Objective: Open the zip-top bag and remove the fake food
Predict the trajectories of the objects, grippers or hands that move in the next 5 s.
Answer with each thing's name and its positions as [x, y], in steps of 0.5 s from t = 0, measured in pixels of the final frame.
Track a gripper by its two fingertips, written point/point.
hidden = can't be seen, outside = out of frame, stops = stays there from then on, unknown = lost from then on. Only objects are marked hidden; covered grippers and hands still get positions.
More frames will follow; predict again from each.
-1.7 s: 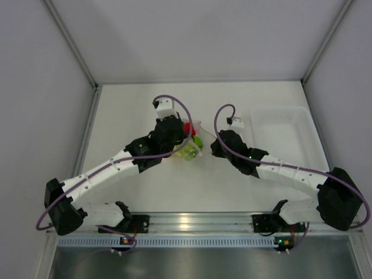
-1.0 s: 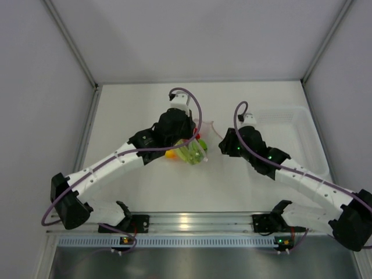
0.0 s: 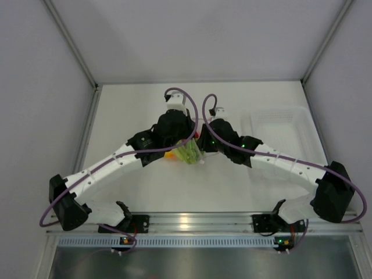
clear zip-top bag: [189, 141] [187, 143] [184, 143] [180, 141] [174, 140] [190, 139] [203, 142] [198, 144] [196, 147] [194, 148] [190, 145]
round green toy melon: [198, 147] [195, 149] [191, 149] hidden hidden hidden [213, 138] hidden [205, 148] [205, 151] [203, 149]
toy celery stalk: [183, 148] [180, 149] [178, 148] [175, 146] [168, 141] [186, 145] [202, 147] [198, 148] [193, 151] [191, 153] [188, 151]
red toy pepper: [192, 134] hidden hidden hidden hidden hidden [205, 133] [201, 138] [196, 136] [195, 135] [188, 133]
dark pink toy fruit: hidden hidden hidden hidden hidden [189, 124] [201, 126] [198, 130] [195, 131] [196, 132] [188, 129]
yellow-orange toy food: [172, 151] [171, 150] [169, 150] [167, 149] [153, 139] [177, 148] [191, 152] [186, 155] [181, 155] stops
robot's left gripper: [194, 124]/[194, 124] [193, 126]/[193, 126] [186, 128]/[186, 128] [189, 132]/[189, 132] [187, 137]/[187, 137] [199, 132]/[199, 132] [198, 131]/[198, 131] [191, 136]/[191, 136] [191, 142]/[191, 142] stops
robot's right gripper: [197, 143]/[202, 143] [192, 146]/[197, 146] [188, 147]/[200, 145] [182, 149]/[197, 147] [180, 148]/[192, 147] [199, 140]/[210, 140] [213, 133]/[224, 130] [206, 146]/[219, 141] [203, 154]/[213, 152] [198, 151]/[209, 149] [195, 148]/[208, 145]

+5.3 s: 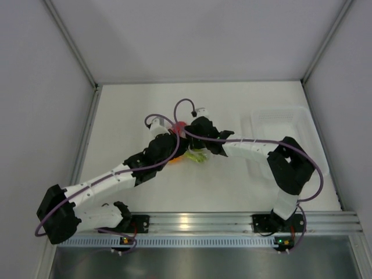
clear zip-top bag: [184, 142] [175, 140] [168, 139] [175, 141] [184, 147] [187, 149] stops
round green toy melon: hidden hidden hidden hidden hidden [203, 143] [204, 142] hidden hidden [280, 138] [278, 141]
toy celery stalk: [185, 148] [176, 146] [168, 145] [176, 149] [183, 155] [186, 157] [187, 158] [187, 158] [187, 158] [186, 159] [184, 159]
red toy pepper: [182, 131] [171, 129] [163, 127] [168, 128] [179, 132] [184, 135] [185, 135] [185, 135] [185, 135] [184, 137] [183, 137]
yellow-orange toy food: [176, 155] [170, 154] [166, 154] [167, 155] [170, 159] [172, 161] [173, 161] [173, 161] [173, 161] [170, 162] [169, 162]
robot's left gripper: [189, 141]/[189, 141] [184, 139]/[184, 139] [181, 138]/[181, 138] [180, 139]/[180, 139] [182, 138]/[183, 138] [188, 141]/[188, 141] stops
robot's right gripper: [189, 143]/[202, 140] [181, 141]/[196, 138] [174, 139]/[187, 137] [179, 141]/[191, 139] [190, 150]/[204, 147] [199, 149]/[213, 145] [201, 147]/[215, 142] [210, 142]/[226, 137] [266, 117]/[283, 120] [273, 138]/[288, 143] [271, 135]/[291, 141]

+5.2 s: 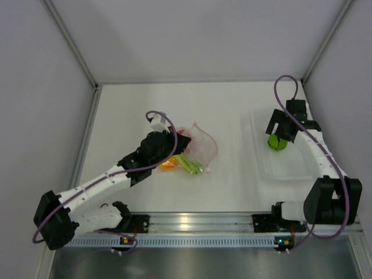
clear zip-top bag: [189, 149] [192, 150] [194, 151] [190, 154] [186, 159] [182, 162] [180, 164] [183, 164] [189, 162] [189, 164] [186, 166]
toy celery stalk: [183, 159] [184, 159] [185, 159] [184, 160] [180, 165] [173, 168] [169, 170] [177, 169] [190, 167] [190, 169] [186, 171]
red toy pepper: [182, 138] [185, 144] [188, 151] [187, 152] [185, 158] [182, 161] [179, 162] [184, 160] [192, 155] [192, 154] [188, 152]
yellow-orange toy food: [169, 162] [170, 162] [172, 163] [171, 163] [169, 166] [166, 168] hidden hidden [175, 171] [174, 170] [171, 169]
robot's left gripper: [189, 139]/[189, 139] [198, 133]/[198, 133] [205, 135]/[205, 135] [205, 136]/[205, 136] [202, 143]/[202, 143] [196, 146]/[196, 146] [193, 148]/[193, 148] [191, 150]/[191, 150] [192, 152]/[192, 152] [193, 154]/[193, 154] [194, 155]/[194, 155]
robot's right gripper: [270, 132]/[290, 139] [207, 139]/[212, 139] [203, 146]/[207, 146] [196, 157]/[201, 157] [187, 172]/[198, 172] [178, 175]/[183, 176] [176, 174]/[176, 174] [182, 170]/[182, 170] [207, 162]/[207, 162] [199, 170]/[202, 170] [193, 177]/[201, 175]

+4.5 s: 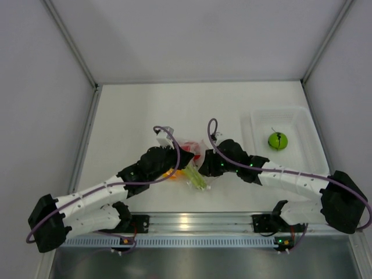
clear zip-top bag: [189, 164] [186, 166] [181, 164] [182, 160] [187, 162] [190, 165] [195, 164] [196, 164] [193, 164] [191, 162] [189, 160]
toy celery stalk: [189, 169] [185, 171] [178, 168] [179, 165] [188, 164] [194, 163] [197, 163] [199, 164] [199, 164] [198, 163] [196, 163]
red toy pepper: [192, 154] [187, 152] [183, 150] [184, 149] [188, 150] hidden hidden [206, 154] [206, 154] [203, 153] [198, 149]
dark pink toy fruit: [190, 148] [189, 148] [186, 147] [187, 145] [193, 146] [198, 146] [202, 146] [206, 148] [206, 148] [203, 146] [200, 145]
yellow-orange toy food: [174, 170] [171, 169] [165, 163] [163, 158] [170, 160] [172, 152] [179, 153] [183, 152] [181, 151] [177, 151] [174, 151]
robot's left gripper: [193, 154]/[193, 154] [194, 155]/[194, 155] [190, 154]/[190, 154] [191, 152]/[191, 152] [187, 152]/[187, 152] [206, 170]/[206, 170] [201, 163]/[201, 163] [195, 160]/[195, 160] [198, 163]/[198, 163] [199, 164]/[199, 164] [196, 163]/[196, 163]
robot's right gripper: [199, 171]/[202, 170] [192, 177]/[200, 175] [183, 178]/[187, 178] [184, 172]/[185, 172] [203, 170]/[203, 170] [202, 162]/[202, 162] [204, 162]/[204, 162] [208, 169]/[208, 169] [209, 175]/[210, 175] [200, 176]/[210, 174] [197, 177]/[212, 171]

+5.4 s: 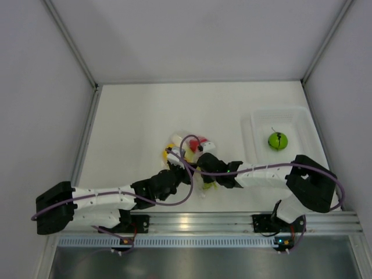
clear zip-top bag: [189, 161] [189, 160] [194, 162] [196, 166] [202, 168] [199, 163] [179, 146] [169, 147] [180, 148] [192, 148] [204, 144]
toy celery stalk: [194, 162] [195, 163] [200, 164] [206, 173] [213, 175] [212, 167] [190, 152] [186, 147] [198, 147] [210, 147] [213, 139]
red toy pepper: [196, 146] [196, 146] [206, 148] [206, 160] [211, 158] [204, 151] [182, 135] hidden hidden [201, 150] hidden
dark pink toy fruit: [201, 144] [198, 144] [204, 146] hidden hidden [205, 144] hidden hidden hidden [196, 134] hidden
yellow-orange toy food: [172, 153] [172, 153] [182, 154] [184, 160] [195, 173] [194, 172] [174, 156] [154, 150] [167, 152] [182, 155] [200, 153]
robot's left gripper: [196, 164]/[197, 164] [200, 164]/[200, 164] [200, 163]/[201, 163] [193, 156]/[193, 156] [191, 155]/[191, 155] [185, 154]/[185, 154] [173, 131]/[173, 131] [174, 136]/[174, 136] [180, 141]/[180, 141] [183, 141]/[183, 141] [191, 134]/[191, 134]
robot's right gripper: [203, 174]/[205, 174] [198, 170]/[201, 169] [202, 170]/[204, 169] [204, 182]/[206, 182] [211, 180]/[213, 179] [216, 173]/[219, 171] [182, 152]/[184, 151] [182, 149]/[184, 149] [203, 153]/[205, 153] [212, 152]/[214, 151] [204, 139]/[207, 138]

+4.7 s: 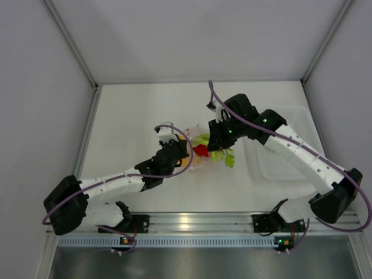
clear zip-top bag: [196, 148] [206, 143] [201, 144] [206, 140] [201, 138] [201, 141] [201, 143] [201, 144] [201, 145] [202, 145] [206, 144]
round green toy melon: hidden [278, 141] [278, 141] [278, 141] [278, 141] [278, 141] [278, 141] [277, 143] [275, 148] [274, 152] hidden
toy celery stalk: [214, 146] [213, 137] [215, 143] [233, 125] [262, 107] [282, 119] [292, 131] [292, 142] [293, 151] stops
red toy pepper: [201, 150] hidden [204, 148] [206, 139] [200, 137] [201, 138] [203, 140] [204, 140] [205, 141] [207, 141] [210, 142]
dark pink toy fruit: [196, 134] hidden hidden [214, 140] [208, 140] [208, 141] [210, 141] [210, 142] [210, 142] [210, 142] hidden
yellow-orange toy food: [187, 156] [203, 152] [194, 153] [199, 148] [194, 144] [194, 147] [195, 149] stops
robot's left gripper: [185, 141]/[185, 141] [192, 132]/[192, 132] [194, 129]/[194, 129] [193, 128]/[193, 128] [188, 126]/[188, 126] [189, 129]/[189, 129] [194, 132]/[194, 132] [195, 134]/[195, 134] [195, 136]/[195, 136] [199, 132]/[199, 132] [208, 130]/[208, 130]
robot's right gripper: [208, 150]/[210, 149] [206, 139]/[209, 138] [209, 146]/[211, 144] [233, 126]/[235, 125] [260, 110]/[263, 109] [285, 119]/[288, 119] [288, 127]/[291, 128] [290, 134]/[303, 143] [303, 125]/[323, 139] [244, 128]/[255, 131] [217, 149]/[221, 149]

